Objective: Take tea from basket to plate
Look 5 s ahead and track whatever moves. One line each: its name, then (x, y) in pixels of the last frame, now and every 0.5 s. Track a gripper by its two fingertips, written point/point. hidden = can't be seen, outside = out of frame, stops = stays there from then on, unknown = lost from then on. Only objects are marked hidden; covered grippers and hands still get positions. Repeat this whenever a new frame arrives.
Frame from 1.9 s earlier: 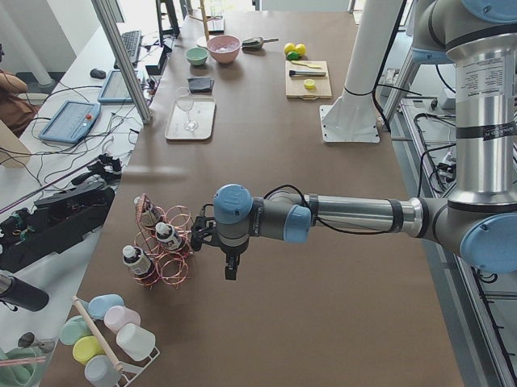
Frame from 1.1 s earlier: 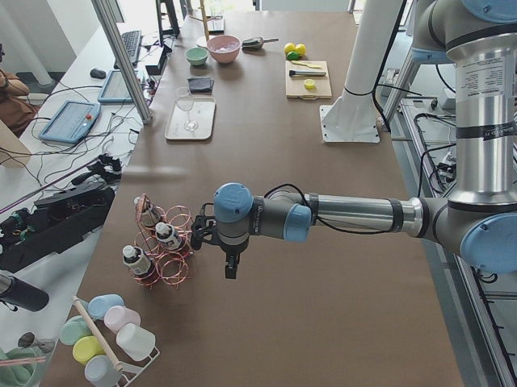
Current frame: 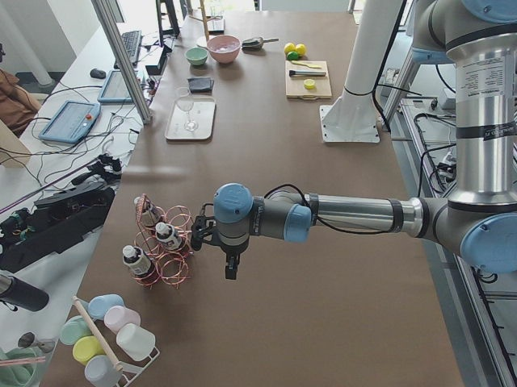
robot's left gripper: (233, 273)/(237, 245) (232, 274)/(237, 245) (233, 274)/(237, 246) (233, 275)/(237, 246) (232, 274)/(235, 245) (218, 255)/(210, 228) (202, 230)/(180, 210) (164, 212)/(133, 201) (153, 211)/(119, 205) (155, 211)/(124, 207) (155, 212)/(128, 209)
robot's right gripper: (259, 7)/outside (259, 7)/outside (259, 7)/(259, 0) (259, 7)/(259, 0) (259, 9)/(260, 2) (256, 8)/(255, 1) (252, 17)/(248, 12) (251, 29)/(243, 25) (248, 40)/(237, 38) (242, 49)/(230, 48) (240, 53)/(226, 52)

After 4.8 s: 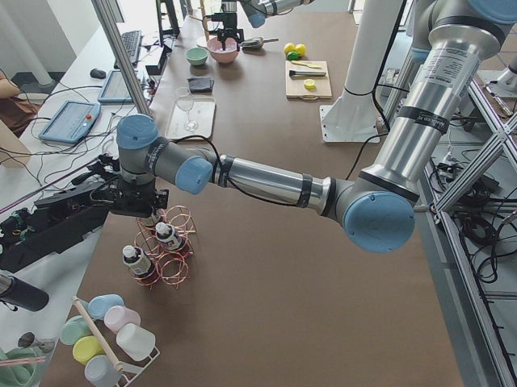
copper wire basket: (164, 244) (165, 244) (168, 240) (197, 201) (223, 163) (241, 136) (256, 114) (263, 110) (270, 106) stops
tea bottle with white cap: (150, 216) (151, 215) (154, 211) (182, 175) (208, 142) (226, 118) (242, 100) (252, 97) (262, 93) stops
tea bottle with white cap: (172, 240) (173, 240) (176, 236) (204, 197) (230, 159) (249, 131) (264, 109) (272, 106) (280, 104) stops
tea bottle with white cap: (141, 265) (141, 265) (144, 261) (173, 219) (201, 179) (225, 149) (244, 126) (252, 121) (259, 115) stops
robot's left gripper: (155, 213)/(126, 209) (154, 211)/(133, 209) (145, 208)/(137, 207) (165, 166)/(158, 164) (201, 117)/(194, 115) (231, 92)/(225, 91) (246, 71)/(240, 70) (263, 68)/(258, 67) (266, 69)/(262, 68) stops
robot's right gripper: (240, 52)/(227, 51) (242, 53)/(227, 53) (250, 54)/(233, 55) (250, 53)/(232, 54) (249, 57)/(231, 57) (249, 57)/(231, 56) stops

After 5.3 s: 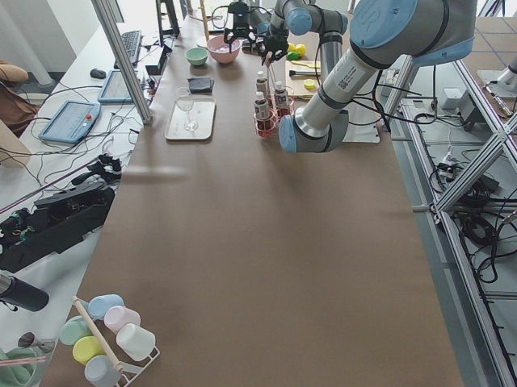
copper wire basket: (273, 105) (273, 106) (274, 106) (274, 107) (274, 107) (274, 107) (274, 107) (274, 107) (272, 107) (265, 103) (259, 100)
tea bottle with white cap: (264, 92) (264, 92) (264, 93) (264, 94) (264, 94) (265, 93) (266, 91) (263, 83) (251, 68) (224, 61) (197, 53)
tea bottle with white cap: (282, 102) (282, 103) (282, 105) (282, 106) (282, 106) (282, 106) (282, 106) (282, 106) (281, 105) (274, 103) (266, 100)
tea bottle with white cap: (263, 114) (263, 115) (263, 116) (263, 117) (263, 117) (263, 117) (263, 117) (262, 117) (261, 117) (252, 114) (244, 111)
robot's right gripper: (252, 54)/(233, 53) (261, 57)/(242, 57) (266, 65)/(247, 65) (271, 73)/(252, 73) (275, 76)/(257, 77) (275, 78)/(259, 79) (271, 79)/(264, 80) (268, 71)/(261, 72) (255, 48)/(248, 49) (231, 27)/(223, 26) (197, 27)/(191, 24)

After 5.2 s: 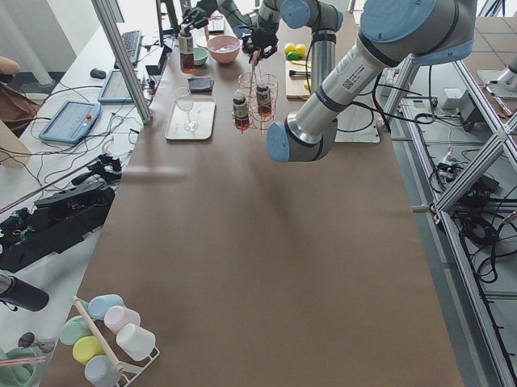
copper wire basket: (256, 98) (219, 137) (183, 176) (152, 212) (142, 237) (142, 238) (143, 237) (145, 233) (148, 229) stops
tea bottle with white cap: (187, 51) (189, 66) (191, 81) (193, 93) stops
tea bottle with white cap: (263, 99) (227, 136) (190, 174) (161, 208) (151, 232) (150, 233) (151, 232) (154, 230) (156, 227) stops
tea bottle with white cap: (241, 110) (201, 150) (161, 190) (127, 228) (115, 256) (114, 257) (116, 256) (121, 253) (126, 250) stops
robot's left gripper: (256, 66)/(251, 64) (232, 85)/(226, 83) (180, 125)/(174, 123) (128, 181)/(120, 178) (115, 200)/(107, 198) (114, 203)/(107, 201) (115, 205)/(107, 203) (123, 205)/(99, 199) (140, 200)/(110, 192) (190, 213)/(169, 194) (217, 243)/(206, 219)
robot's right gripper: (187, 31)/(182, 28) (179, 51)/(176, 48) (182, 65)/(179, 62) (188, 75)/(185, 72) (190, 77)/(186, 73) (190, 65)/(181, 58) (202, 56)/(193, 51) (225, 53)/(218, 48) (243, 46)/(239, 41) (250, 33)/(251, 29) (252, 28)/(256, 22)

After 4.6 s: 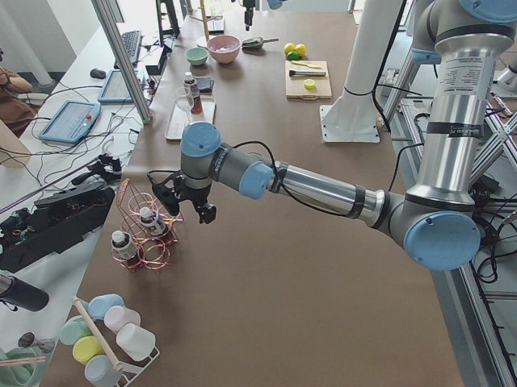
robot's left gripper: (201, 221)/(184, 200) (221, 251)/(213, 225) (224, 262)/(227, 235) (232, 265)/(236, 238) (234, 264)/(238, 237) (234, 264)/(238, 237) (235, 265)/(238, 238) (235, 266)/(238, 239) stops
robot's right gripper: (250, 31)/(252, 26) (255, 28)/(260, 22) (261, 25)/(266, 19) (260, 16)/(264, 10) (263, 13)/(265, 5) stops

